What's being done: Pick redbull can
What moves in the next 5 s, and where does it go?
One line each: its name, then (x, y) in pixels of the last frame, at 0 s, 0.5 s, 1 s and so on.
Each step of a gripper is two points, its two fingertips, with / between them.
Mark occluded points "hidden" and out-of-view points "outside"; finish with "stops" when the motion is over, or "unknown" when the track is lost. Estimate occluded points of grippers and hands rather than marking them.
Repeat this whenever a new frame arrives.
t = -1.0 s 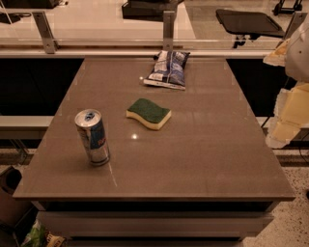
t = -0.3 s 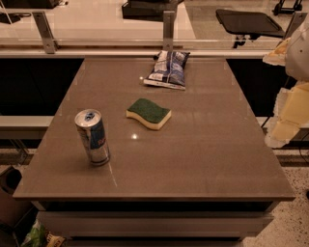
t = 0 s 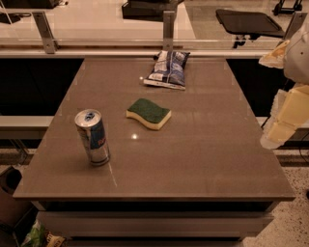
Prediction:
robot gripper: (266, 144)/(261, 62) (238, 146)/(238, 67) (201, 146)/(207, 70) (177, 144)/(188, 70) (168, 143)/(180, 70) (159, 141)/(173, 69) (139, 144)/(155, 76) (122, 151)/(141, 86) (113, 158)/(134, 96) (110, 161)/(131, 99) (104, 162)/(126, 98)

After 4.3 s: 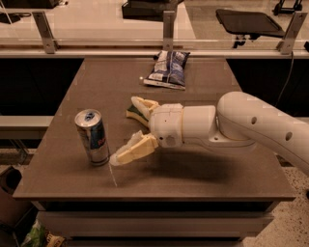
Red Bull can: (93, 137) (93, 137) (93, 137) (93, 137) (93, 137) (92, 138) (90, 139) (92, 132) (94, 125) (97, 115) (99, 101)
robot gripper: (113, 161)/(133, 99) (106, 162)/(127, 98) (99, 162)/(122, 97) (89, 162)/(112, 99) (71, 162)/(96, 106) (72, 146)/(86, 116) (72, 140)/(83, 118) (74, 132)/(85, 111) (76, 125)/(87, 103) (77, 115)/(89, 93) (78, 101)/(89, 77)

